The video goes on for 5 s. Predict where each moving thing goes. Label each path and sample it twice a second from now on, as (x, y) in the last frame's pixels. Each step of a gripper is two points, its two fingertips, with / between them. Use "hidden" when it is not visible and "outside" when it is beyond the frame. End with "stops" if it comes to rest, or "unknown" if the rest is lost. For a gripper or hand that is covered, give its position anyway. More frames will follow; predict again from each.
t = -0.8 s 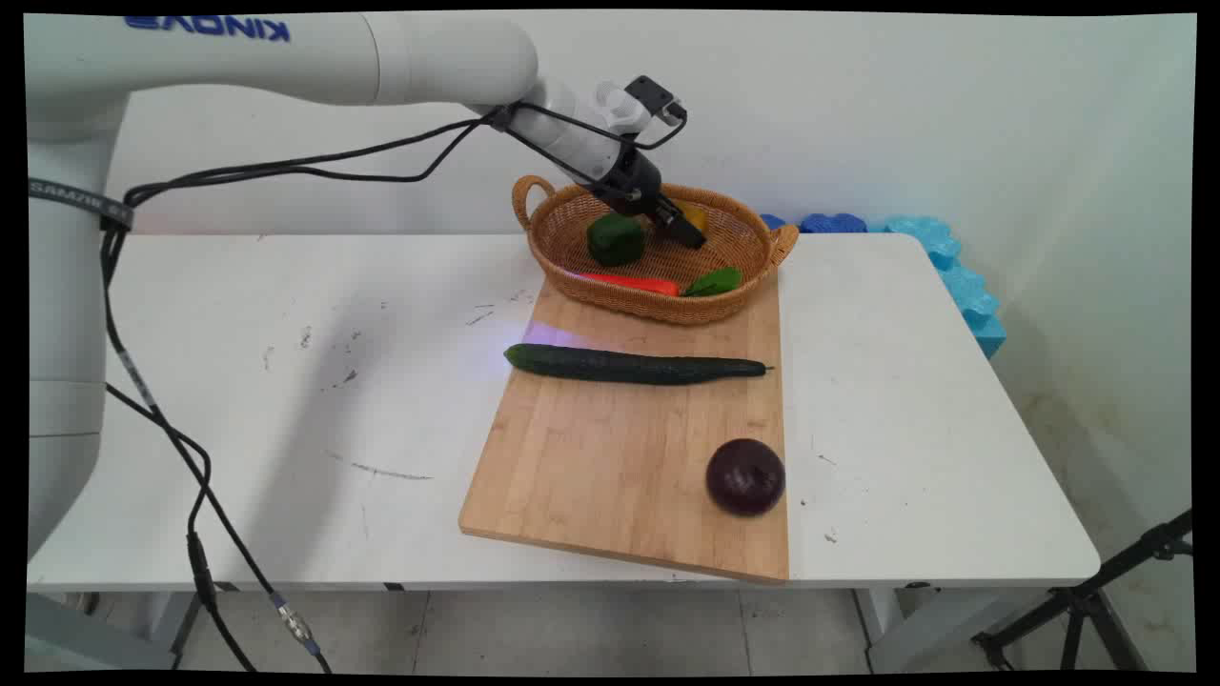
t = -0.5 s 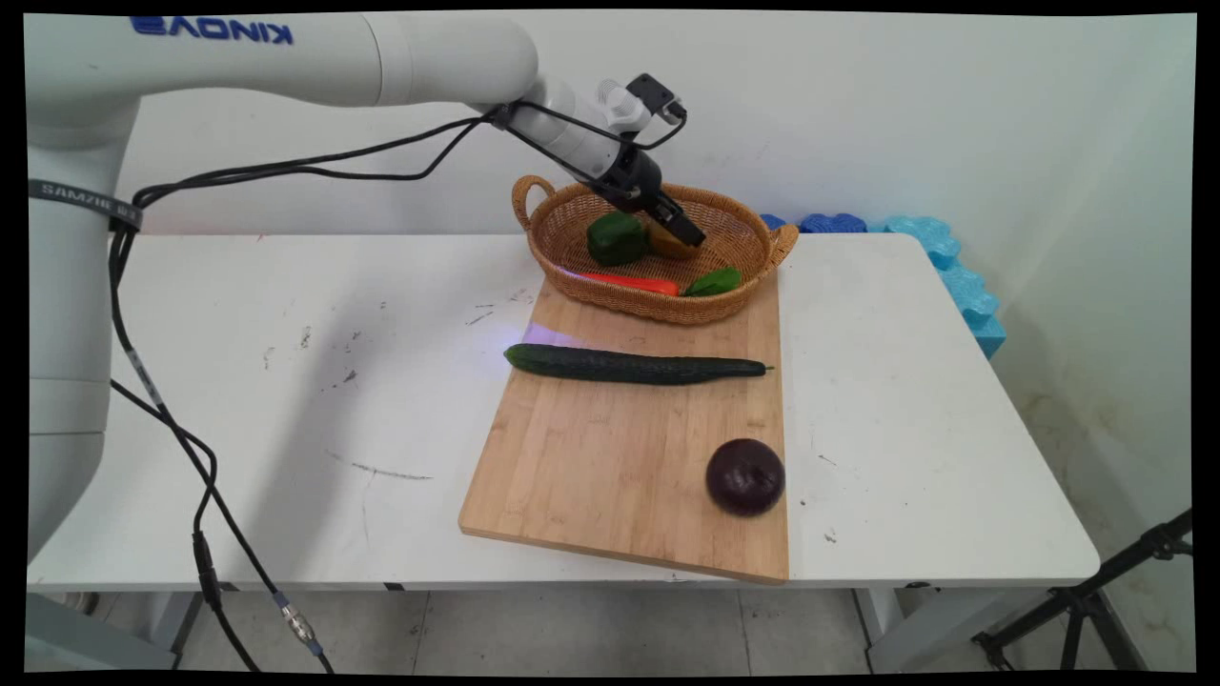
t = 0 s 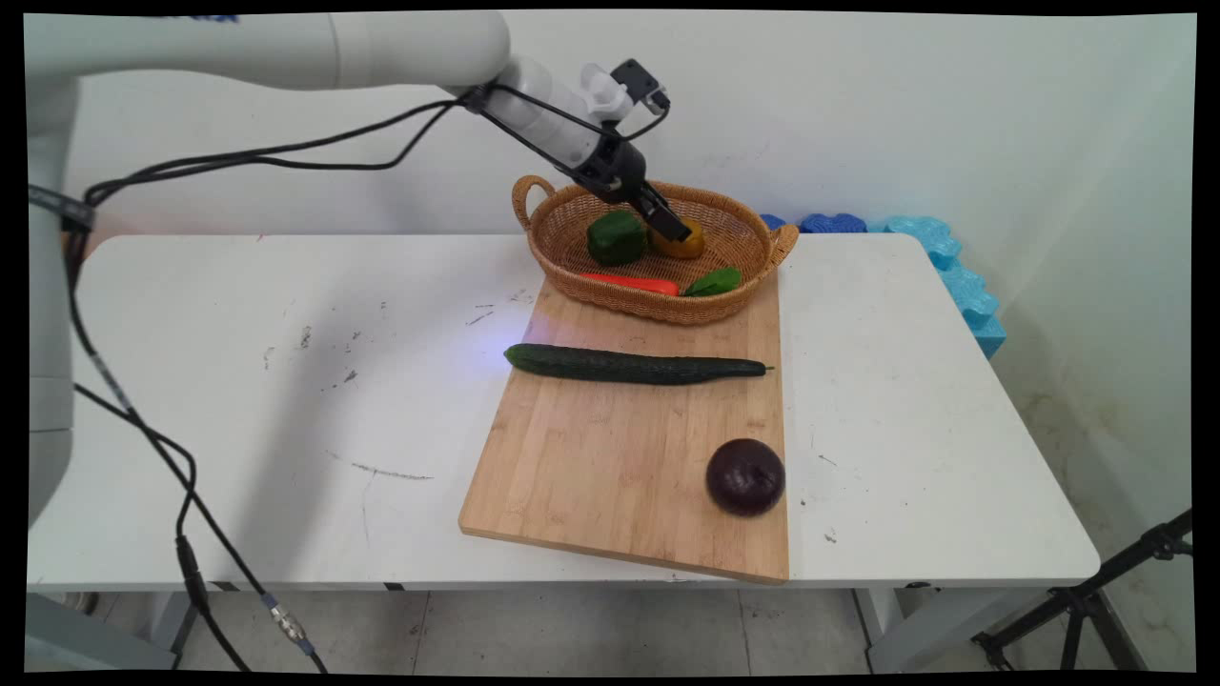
long dark green cucumber: (635, 368) (635, 368) (635, 368) (635, 368) (635, 368) (635, 368) (636, 362) (643, 335) (648, 298) (646, 242) (643, 215)
black robot gripper: (682, 238)/(681, 208) (652, 249)/(648, 210) (610, 293)/(612, 246) (567, 345)/(573, 285) (551, 372)/(563, 311) (549, 386)/(562, 329) (553, 376)/(559, 345) (554, 348)/(560, 316) (554, 311)/(560, 279) (552, 258)/(557, 226) (554, 232)/(558, 202)

